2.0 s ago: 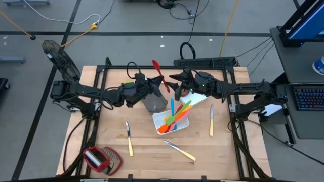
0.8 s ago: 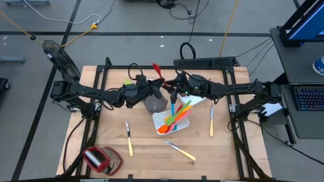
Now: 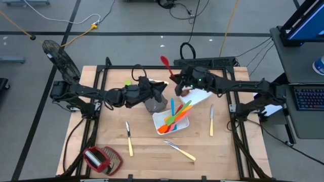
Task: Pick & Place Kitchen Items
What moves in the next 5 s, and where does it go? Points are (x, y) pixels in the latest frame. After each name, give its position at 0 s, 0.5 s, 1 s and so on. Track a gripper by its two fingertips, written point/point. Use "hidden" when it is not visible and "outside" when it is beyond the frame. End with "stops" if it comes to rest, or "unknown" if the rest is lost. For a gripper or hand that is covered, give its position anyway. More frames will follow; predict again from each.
red spoon: (170, 70) (192, 72) (204, 78) (203, 81) (197, 87) (197, 89) (198, 92) stops
robot's left gripper: (165, 83)/(167, 85) (163, 81)/(167, 84) (163, 79)/(167, 81) (162, 78)/(166, 80) (161, 76)/(165, 79) (161, 77)/(165, 79) (162, 80)/(166, 82) (159, 78)/(164, 80) (149, 76)/(154, 75) (140, 78)/(144, 75) (131, 84)/(135, 80)
robot's right gripper: (170, 77)/(170, 76) (197, 73)/(198, 72) (211, 75)/(211, 74) (208, 73)/(208, 73) (202, 81)/(202, 80) (202, 83)/(200, 82) (202, 84)/(200, 81) (209, 78)/(207, 74) (217, 72)/(216, 68) stops

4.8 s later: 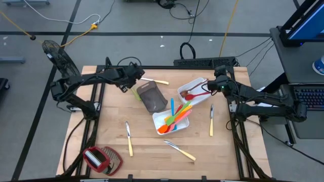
light green spoon: (133, 90) (133, 90) (133, 90) (133, 90) hidden hidden (136, 76) (148, 76) (161, 79) (171, 82) (175, 86)
robot's left gripper: (136, 81)/(140, 77) (129, 87)/(133, 83) (129, 91)/(134, 88) (128, 92)/(132, 89) (128, 89)/(129, 88) (125, 84)/(125, 84) (134, 70)/(135, 70) (150, 69)/(150, 69) (162, 75)/(162, 75) (173, 78)/(173, 78) (176, 82)/(176, 82)
robot's right gripper: (215, 72)/(215, 68) (215, 72)/(215, 68) (216, 72)/(216, 68) (216, 72)/(216, 68) (216, 72)/(216, 68) (217, 71)/(217, 67) (215, 72)/(216, 68) (198, 87)/(199, 82) (191, 93)/(190, 89) (188, 98)/(185, 94) (183, 99)/(181, 94)

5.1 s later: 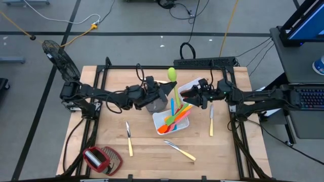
light green spoon: (175, 86) (176, 87) (176, 86) (177, 84) (181, 79) (191, 73) (202, 72) (208, 75) (201, 86) (200, 87) (198, 88)
robot's left gripper: (176, 82)/(176, 82) (178, 83)/(178, 83) (178, 80)/(178, 80) (178, 80)/(178, 80) (179, 79)/(180, 80) (177, 77)/(179, 78) (175, 71)/(177, 71) (174, 70)/(177, 70) (174, 71)/(177, 71) (174, 71)/(177, 71) (174, 74)/(177, 74)
robot's right gripper: (183, 99)/(180, 95) (180, 101)/(177, 96) (175, 98)/(173, 94) (175, 92)/(175, 91) (177, 87)/(177, 86) (192, 78)/(192, 77) (207, 71)/(208, 70) (212, 71)/(211, 70) (206, 80)/(205, 80) (203, 84)/(202, 82) (205, 82)/(203, 78)

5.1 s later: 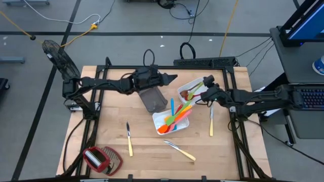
robot's left gripper: (174, 75)/(177, 75) (176, 81)/(179, 81) (176, 81)/(180, 82) (163, 71)/(168, 75) (153, 78)/(159, 82) (152, 79)/(158, 83) (152, 79)/(158, 84) (151, 79)/(157, 84) (151, 81)/(157, 86) (154, 89)/(158, 95) (153, 90)/(158, 96)
robot's right gripper: (205, 81)/(204, 78) (212, 76)/(213, 72) (216, 76)/(219, 73) (203, 94)/(206, 90) (206, 117)/(207, 114) (213, 123)/(216, 122) (211, 122)/(215, 121) (211, 122)/(215, 121) (214, 125)/(218, 125) (215, 125)/(216, 125) (211, 126)/(212, 126)

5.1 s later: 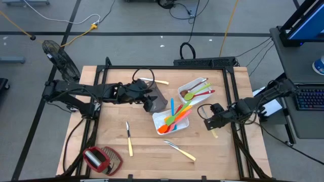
knife with cream handle: (209, 122) (194, 112) (179, 103) (168, 99) (160, 94) (157, 94) (156, 95) (155, 97) (153, 97) (152, 100) (151, 101)
robot's left gripper: (153, 90)/(158, 96) (153, 90)/(157, 97) (150, 83)/(156, 89) (152, 80)/(157, 87) (145, 75)/(151, 82) (145, 76)/(150, 83) (146, 78)/(151, 85) (146, 78)/(150, 85) (146, 79)/(151, 87) (147, 82)/(152, 90) (150, 100)/(152, 108)
robot's right gripper: (209, 126)/(210, 126) (197, 117)/(197, 116) (181, 109)/(182, 108) (168, 100)/(168, 100) (162, 96)/(162, 97) (157, 95)/(158, 96) (156, 97)/(156, 98) (157, 99)/(158, 100) (155, 97)/(157, 99) (154, 91)/(156, 95) (166, 90)/(166, 90)

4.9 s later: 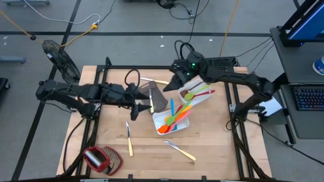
knife with cream handle: (129, 139) (129, 139) (129, 139) (129, 139) (131, 139) (134, 138) (139, 129) (144, 114) (153, 102) (148, 99) (150, 100)
robot's left gripper: (150, 97)/(152, 106) (144, 110)/(149, 114) (138, 127)/(145, 130) (129, 140)/(137, 142) (125, 145)/(134, 145) (130, 148)/(134, 147) (133, 142)/(135, 142) (144, 122)/(145, 121) (155, 108)/(157, 108) (150, 106)/(151, 105) (152, 106)/(153, 106)
robot's right gripper: (163, 89)/(163, 90) (181, 88)/(181, 88) (196, 89)/(196, 89) (203, 92)/(203, 92) (209, 97)/(209, 97) (214, 98)/(214, 98) (218, 99)/(218, 99) stops

